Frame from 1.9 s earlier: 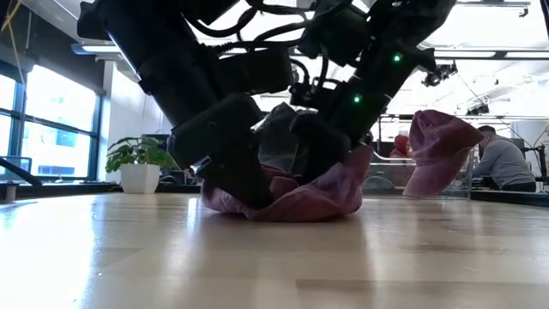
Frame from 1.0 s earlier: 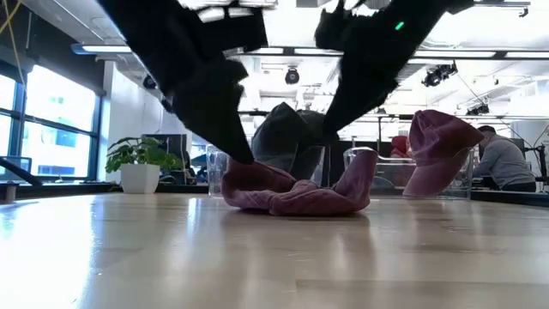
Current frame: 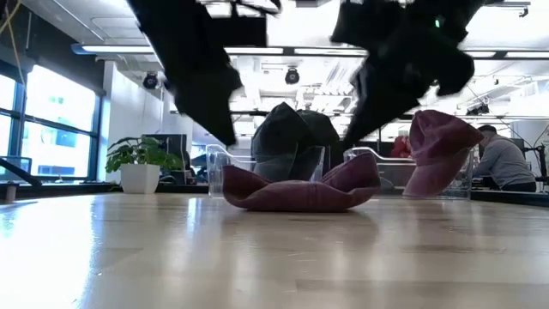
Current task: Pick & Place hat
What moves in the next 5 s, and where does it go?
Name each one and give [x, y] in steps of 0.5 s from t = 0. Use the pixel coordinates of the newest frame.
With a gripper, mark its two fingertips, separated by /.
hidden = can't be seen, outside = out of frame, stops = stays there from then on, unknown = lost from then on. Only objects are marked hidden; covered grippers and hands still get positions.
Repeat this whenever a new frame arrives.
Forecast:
maroon baseball cap: [301, 186] [315, 182] [330, 178] [345, 165] [360, 151] [374, 136] [369, 138] [356, 154] [353, 159] [350, 161] [355, 160]
robot's left gripper: [230, 137]/[234, 145] [152, 128]/[154, 134] [155, 123]/[155, 123] [230, 63]/[225, 65] [330, 23]/[327, 41] [351, 36]/[367, 48] [355, 89]/[357, 92] [339, 111]/[340, 113] [336, 114]/[337, 116] [333, 117]/[334, 119] [329, 122]/[330, 124]
robot's right gripper: [349, 150]/[348, 149] [309, 202]/[304, 187] [323, 206]/[320, 205] [377, 75]/[371, 80] [391, 69]/[386, 75] [388, 80]/[383, 85] [382, 88]/[374, 96] [399, 95]/[387, 96] [408, 136]/[382, 120] [348, 115]/[351, 91] [361, 159]/[361, 156]

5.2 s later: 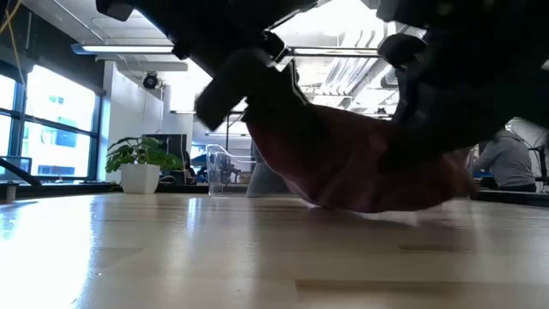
maroon baseball cap: [360, 160] [401, 161] [407, 170] [416, 185] [420, 192] [414, 189] [411, 184] [418, 175] [424, 167] [427, 159] [429, 153]
robot's left gripper: [323, 132]/[324, 134] [322, 119]/[318, 124] [312, 129]/[308, 134] [310, 128]/[308, 133] [290, 135]/[287, 141] [304, 98]/[300, 104] [267, 124]/[264, 130] [227, 156]/[225, 161] [269, 127]/[266, 132] [374, 90]/[364, 101] [370, 70]/[368, 104]
robot's right gripper: [382, 169]/[381, 167] [422, 153]/[398, 160] [450, 79]/[412, 86] [485, 215]/[450, 196] outside [483, 88]/[445, 95] [427, 159]/[397, 141] [363, 211]/[355, 195] [412, 149]/[410, 149] [446, 101]/[443, 101] [445, 100]/[444, 100]

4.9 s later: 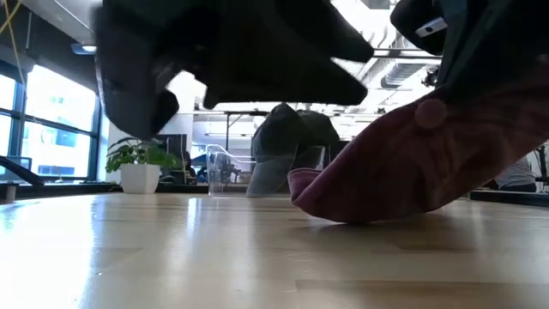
maroon baseball cap: [429, 153] [430, 154] [433, 164] [437, 179] [440, 190] [436, 177] [428, 119] [422, 68] [407, 72] [386, 114] [401, 130]
robot's left gripper: [368, 54]/[363, 90] [376, 137]/[374, 161] [382, 169]/[381, 170] [371, 158]/[371, 158] [378, 153]/[378, 153] [361, 130]/[359, 133] [226, 88]/[224, 95] [210, 106]/[208, 112] [214, 105]/[213, 112] [214, 107]/[212, 113] [212, 110]/[211, 116]
robot's right gripper: [446, 101]/[444, 101] [447, 99]/[446, 100] [463, 100]/[459, 101] outside/[476, 68] [528, 205]/[461, 175] [500, 222]/[492, 218] [459, 8]/[454, 10] outside [395, 26]/[396, 26] [372, 75]/[373, 75] [382, 93]/[383, 92]

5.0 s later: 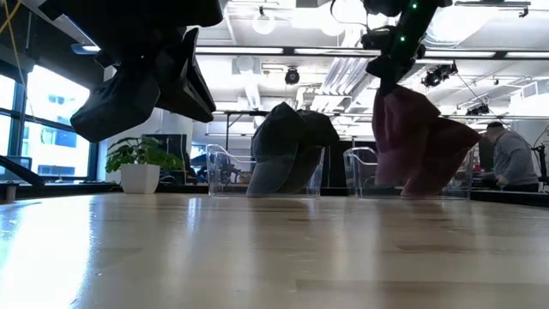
maroon baseball cap: [401, 130] [409, 149] [413, 151] stops
robot's left gripper: [212, 110]/[211, 116] [212, 110]/[211, 117] [212, 111]/[211, 117] [214, 110]/[213, 117] [213, 112]/[212, 119] [213, 113]/[212, 120] [347, 149]/[346, 152] outside [163, 35]/[163, 35] [141, 67]/[141, 67] [135, 92]/[135, 92]
robot's right gripper: [382, 93]/[383, 92] [395, 114]/[396, 113] [415, 115]/[418, 111] [383, 105]/[389, 104] [407, 140]/[408, 140] [399, 104]/[400, 104] [423, 67]/[423, 67] [427, 49]/[427, 49] [426, 47]/[426, 47] [444, 17]/[444, 17] [448, 37]/[447, 37]

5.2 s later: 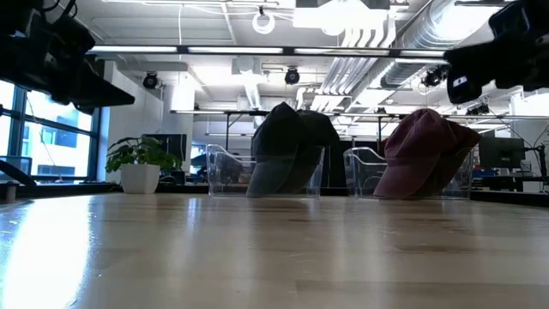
robot's left gripper: [133, 99]/[133, 99] [131, 84]/[131, 84] [122, 104]/[122, 104] [128, 70]/[128, 70] [136, 76]/[136, 76] [136, 75]/[136, 75] [139, 73]/[139, 73] [147, 88]/[147, 88] [131, 74]/[131, 74] [126, 72]/[126, 72] [126, 71]/[126, 71]
robot's right gripper: [447, 51]/[447, 51] [442, 61]/[442, 61] [442, 62]/[442, 62] [434, 72]/[434, 72] [429, 79]/[429, 79] stops

